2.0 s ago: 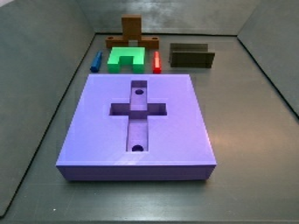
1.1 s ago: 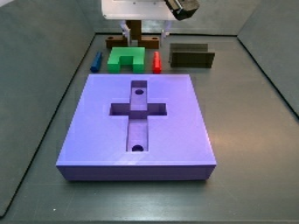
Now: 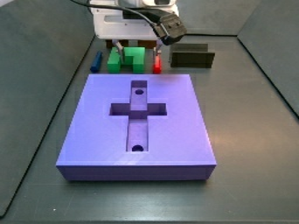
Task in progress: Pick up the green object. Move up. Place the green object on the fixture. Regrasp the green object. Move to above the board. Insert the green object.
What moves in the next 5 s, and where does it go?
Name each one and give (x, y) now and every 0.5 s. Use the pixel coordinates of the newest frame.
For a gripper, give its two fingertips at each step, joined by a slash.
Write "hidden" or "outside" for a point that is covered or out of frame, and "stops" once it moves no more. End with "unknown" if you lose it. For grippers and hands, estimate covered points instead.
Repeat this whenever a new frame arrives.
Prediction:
green U-shaped block: (126, 59) (126, 59) (126, 59) (126, 59) (126, 59) (125, 59) (123, 58) (124, 56) (123, 49) (124, 38) (137, 31)
gripper: (153, 63)/(124, 62) (151, 65)/(122, 64) (149, 67)/(121, 66) (148, 69)/(120, 67) (149, 69)/(121, 67) (140, 69)/(128, 68) (140, 69)/(128, 68) (141, 66)/(128, 65) (139, 65)/(127, 64) (140, 49)/(127, 48) (159, 34)/(144, 34)

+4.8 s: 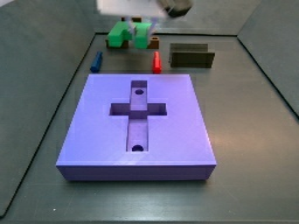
green U-shaped block: (130, 34) (146, 27) (163, 20) (176, 23) (188, 31) (194, 37) (195, 40) (194, 41) (192, 44) (191, 47) (191, 47)
gripper: (149, 42)/(135, 41) (171, 26)/(156, 25) (186, 18)/(170, 17) (203, 17)/(186, 17) (211, 32)/(196, 33) (220, 32)/(206, 33) (218, 34)/(204, 35) (215, 37)/(201, 37) (211, 43)/(198, 44) (222, 37)/(192, 37) (230, 19)/(198, 19)

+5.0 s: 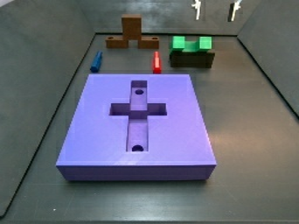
gripper: (230, 19)/(198, 19) (233, 19)/(201, 18) (240, 17)/(206, 18) (241, 13)/(206, 13) (229, 16)/(196, 15) (226, 23)/(195, 23) (224, 34)/(194, 35) (221, 42)/(192, 43) (219, 46)/(190, 47) (210, 46)/(198, 46) (212, 45)/(199, 45)

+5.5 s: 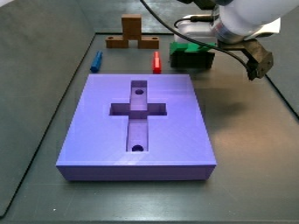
green U-shaped block: (192, 46) (192, 42) hidden hidden hidden hidden hidden hidden (135, 40) (137, 71) (137, 82)
gripper: (212, 46)/(199, 46) (212, 40)/(198, 40) outside outside outside outside outside outside (176, 23)/(148, 25) (174, 59)/(149, 62) (172, 71)/(149, 73)

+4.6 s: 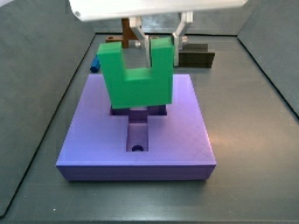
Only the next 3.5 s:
green U-shaped block: (137, 76) (137, 84) (136, 86) (137, 87) (137, 87) (134, 88) (134, 92) (135, 96)
gripper: (174, 62)/(149, 64) (171, 72)/(148, 74) (168, 76)/(144, 77) (172, 77)/(149, 78) (170, 79)/(147, 79) (167, 78)/(144, 79) (167, 84)/(144, 84) (167, 92)/(146, 93)

